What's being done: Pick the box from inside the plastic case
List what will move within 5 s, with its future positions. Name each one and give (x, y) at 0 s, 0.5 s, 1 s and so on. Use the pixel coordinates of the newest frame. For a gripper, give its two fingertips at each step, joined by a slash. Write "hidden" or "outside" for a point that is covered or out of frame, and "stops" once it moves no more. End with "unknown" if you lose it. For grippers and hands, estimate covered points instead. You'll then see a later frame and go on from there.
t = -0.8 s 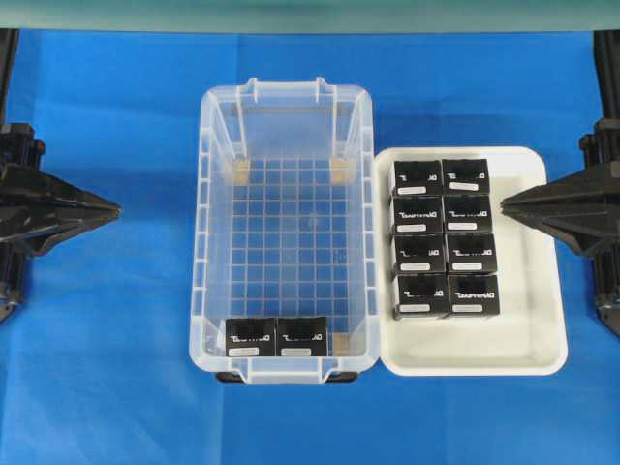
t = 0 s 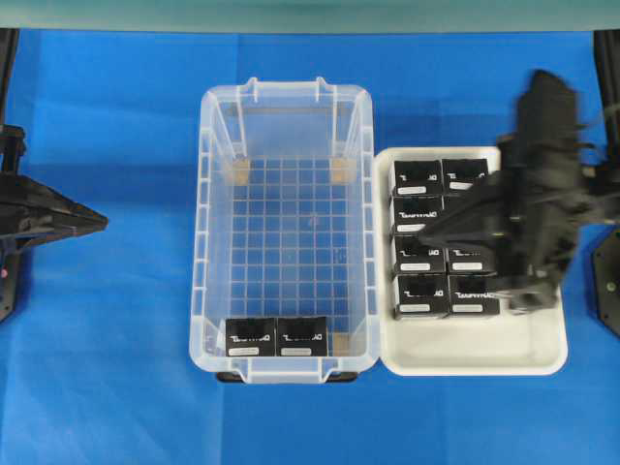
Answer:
small black box with white label: (302, 336) (302, 336) (302, 336) (302, 336) (302, 336) (303, 337) (300, 313) (297, 291) (301, 258) (310, 205) (344, 184)
robot's left gripper: (94, 211)/(94, 211) (89, 215)/(89, 215) (86, 212)/(86, 212) (81, 210)/(81, 210) (79, 211)/(79, 211) (77, 209)/(77, 209) (76, 207)/(76, 207) stops
robot's right gripper: (427, 240)/(427, 240) (360, 257)/(360, 257) (304, 307)/(307, 273) (293, 324)/(294, 265) (293, 355)/(290, 303) (302, 366)/(297, 313) (304, 340)/(300, 287) (302, 314)/(299, 262) (297, 305)/(294, 265) (286, 240)/(287, 199) (384, 190)/(381, 147)

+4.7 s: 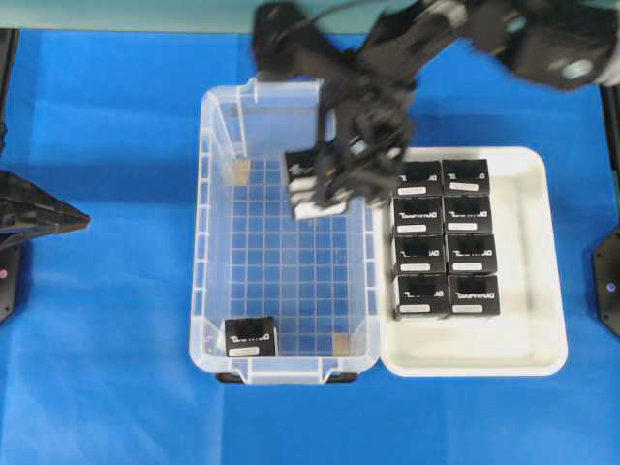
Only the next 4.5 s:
small black box with white label: (314, 183) (365, 184) (417, 185) (444, 182) stops
robot's left gripper: (75, 207)/(75, 207) (71, 206)/(71, 206) (71, 207)/(71, 207) (71, 207)/(71, 207) (71, 207)/(71, 207) (71, 206)/(71, 206) (71, 206)/(71, 206) (69, 204)/(69, 204) (62, 201)/(62, 201) (61, 201)/(61, 201)
robot's right gripper: (317, 206)/(316, 163) (426, 183)/(426, 141) (445, 202)/(443, 161) (438, 204)/(440, 166) (447, 210)/(447, 173) (437, 212)/(440, 154) (438, 166)/(450, 98) (491, 176)/(498, 92) (495, 203)/(495, 119) (499, 208)/(498, 123)

